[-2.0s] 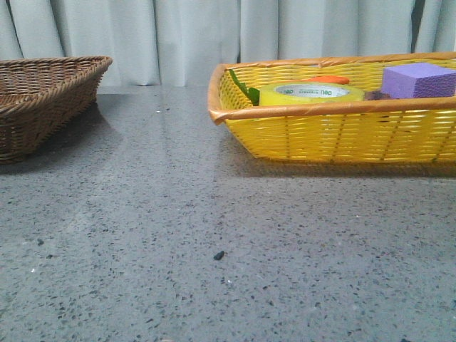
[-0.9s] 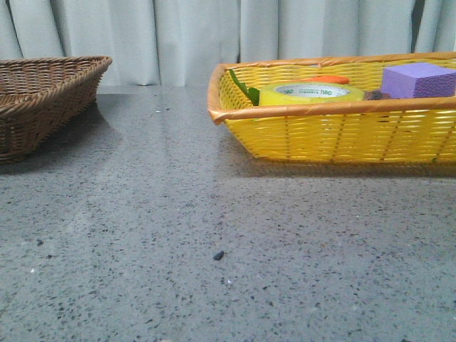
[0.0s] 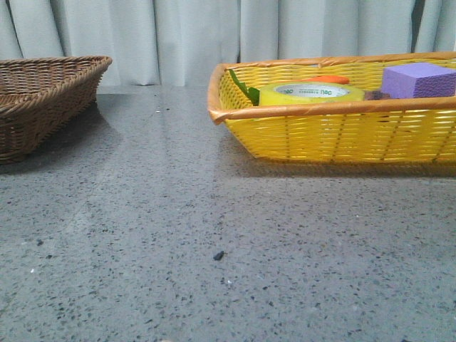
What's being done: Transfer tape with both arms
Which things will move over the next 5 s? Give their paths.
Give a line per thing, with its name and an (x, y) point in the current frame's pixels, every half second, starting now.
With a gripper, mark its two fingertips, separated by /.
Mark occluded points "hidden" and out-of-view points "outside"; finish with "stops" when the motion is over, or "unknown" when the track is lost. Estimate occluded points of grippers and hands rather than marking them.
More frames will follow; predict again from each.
right gripper: outside outside outside outside outside outside outside outside outside (273, 76)/(311, 74) (266, 113)/(299, 110)

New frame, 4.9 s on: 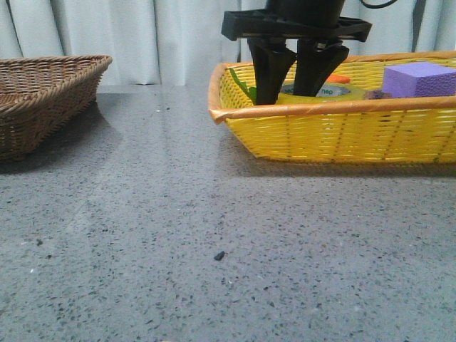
yellow tape roll: (315, 113) (320, 113) (324, 109) (282, 107) (207, 108) (132, 109) (116, 132) (114, 155) stops
right gripper: (264, 110)/(301, 107) (270, 123)/(295, 120) (274, 122)/(293, 119) (227, 122)/(248, 117) (149, 129)/(171, 122) (70, 135)/(95, 127) (47, 108)/(84, 101) (39, 78)/(88, 74) outside outside outside

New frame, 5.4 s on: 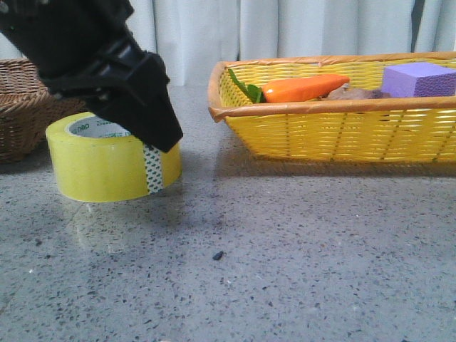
yellow tape roll: (114, 155) (114, 155) (105, 148) (113, 46) (14, 10) (6, 67) (4, 87) (4, 101) stops
left gripper: (172, 146)/(144, 137) (160, 160)/(141, 150) (151, 153)/(140, 145) (157, 47)/(145, 43) outside (9, 67)/(1, 63) (4, 95)/(0, 90) (6, 94)/(0, 88) outside outside outside

